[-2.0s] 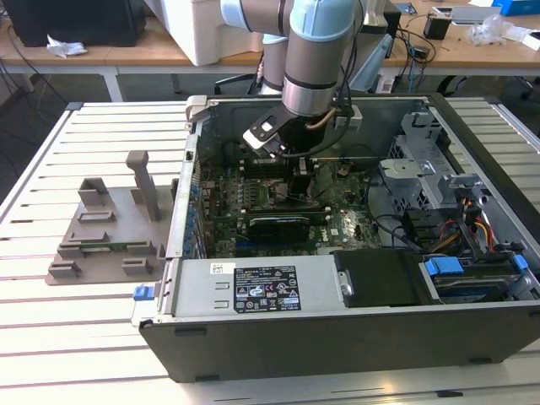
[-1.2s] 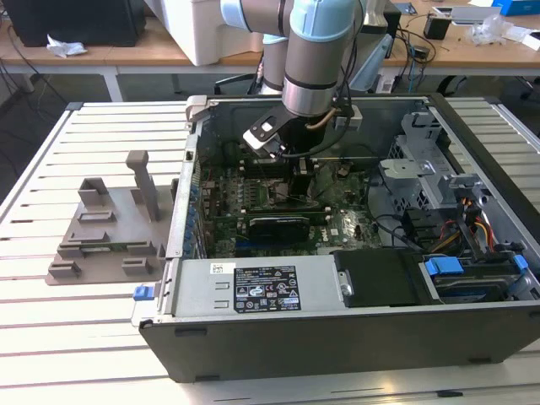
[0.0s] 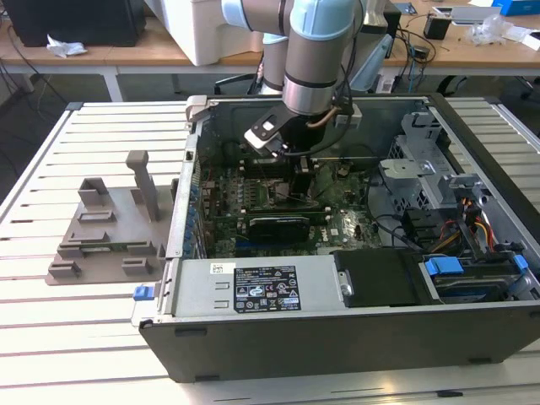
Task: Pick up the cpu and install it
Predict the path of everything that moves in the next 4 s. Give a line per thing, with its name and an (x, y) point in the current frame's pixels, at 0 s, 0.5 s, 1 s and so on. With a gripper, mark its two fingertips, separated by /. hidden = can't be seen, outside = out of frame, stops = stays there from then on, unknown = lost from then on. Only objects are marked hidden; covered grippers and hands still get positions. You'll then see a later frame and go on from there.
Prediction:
gripper: (292, 200)/(288, 181) (293, 199)/(288, 180) (293, 199)/(288, 180) (293, 200)/(288, 181) (293, 200)/(288, 182) (293, 194)/(289, 180) (289, 188)/(289, 188) stops

